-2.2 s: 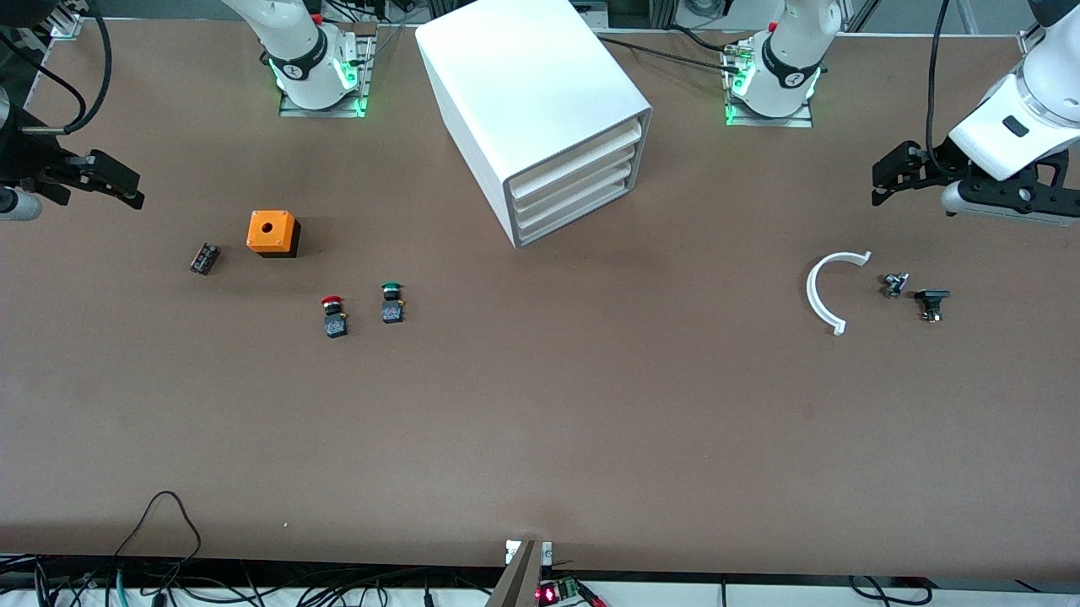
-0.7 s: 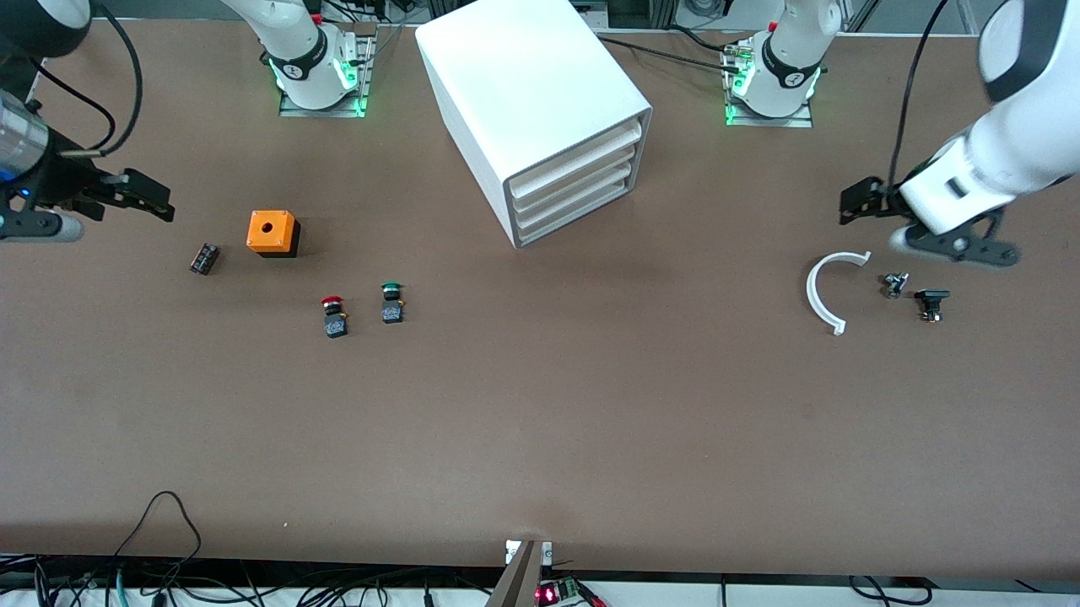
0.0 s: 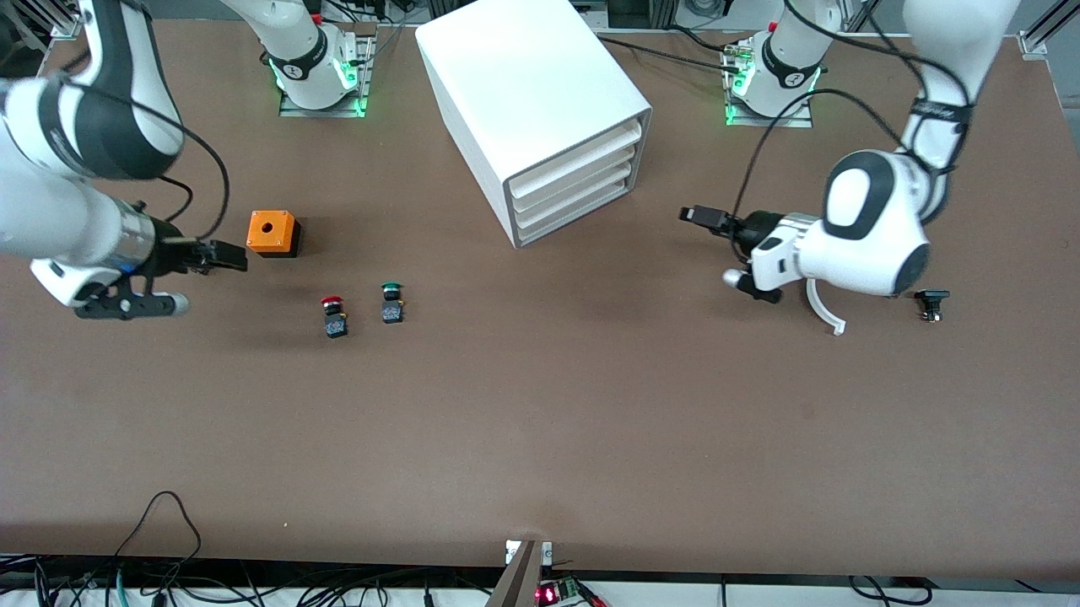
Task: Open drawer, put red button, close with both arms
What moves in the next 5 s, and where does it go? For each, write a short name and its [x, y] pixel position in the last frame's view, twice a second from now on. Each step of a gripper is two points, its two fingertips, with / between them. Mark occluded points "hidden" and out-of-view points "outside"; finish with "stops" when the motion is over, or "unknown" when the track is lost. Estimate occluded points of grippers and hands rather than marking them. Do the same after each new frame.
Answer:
red push button: [334, 315] [334, 315] [334, 315] [334, 315] [334, 315] [334, 315] [339, 315] [388, 302] [470, 277] [552, 252] [588, 225]
white drawer: [552, 143] [552, 143] [552, 143] [567, 166] [587, 197] [599, 214] stops
robot's left gripper: [679, 213]/[708, 227] [614, 176]/[635, 193] [586, 162]/[604, 177] [586, 165]/[592, 170] [629, 222]/[634, 225] [651, 251]/[666, 260] [763, 291]/[783, 302] [860, 265]/[906, 287] [910, 237]/[977, 243] stops
robot's right gripper: [191, 268]/[245, 267] [244, 302]/[292, 300] [299, 315]/[343, 310] [316, 320]/[359, 311] [322, 326]/[363, 312] [333, 325]/[356, 316] [333, 332]/[351, 325] [359, 335]/[379, 323] [473, 307]/[487, 285] [583, 273]/[587, 249] [607, 228]/[605, 206]

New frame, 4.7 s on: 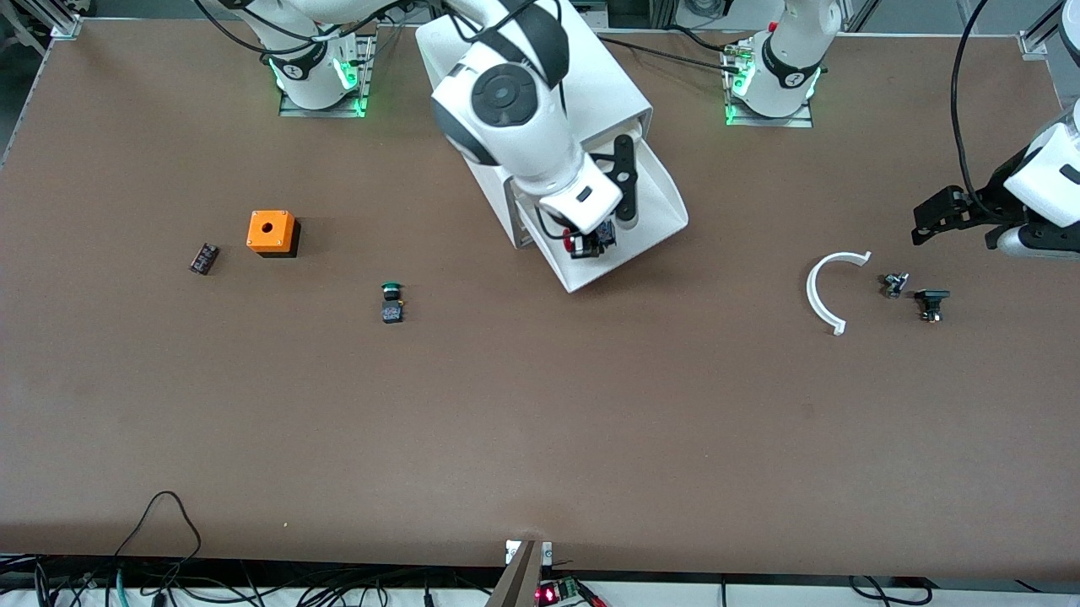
red push button: [584, 243] [591, 214] [596, 216] [596, 216] [594, 214] [593, 213] [571, 183] hidden hidden hidden hidden
white drawer: [599, 214] [599, 214] [599, 214] [599, 214] [597, 211] [595, 208] [568, 172] [552, 143] stops
robot's left gripper: [916, 239]/[984, 243] [916, 239]/[984, 243] [917, 240]/[985, 243] [882, 263]/[946, 263] [728, 312]/[777, 301] [633, 289]/[677, 280] [584, 235]/[627, 227] [567, 208]/[608, 197] [656, 288]/[697, 271] [787, 285]/[841, 273] [867, 223]/[928, 206]
robot's right gripper: [599, 255]/[600, 232] [605, 224]/[601, 203] [607, 224]/[602, 204] [618, 236]/[618, 187] [502, 307]/[536, 257] [361, 337]/[422, 321] [172, 307]/[236, 318] [109, 281]/[174, 293] [75, 265]/[142, 272] [87, 248]/[152, 254] [91, 239]/[156, 242]

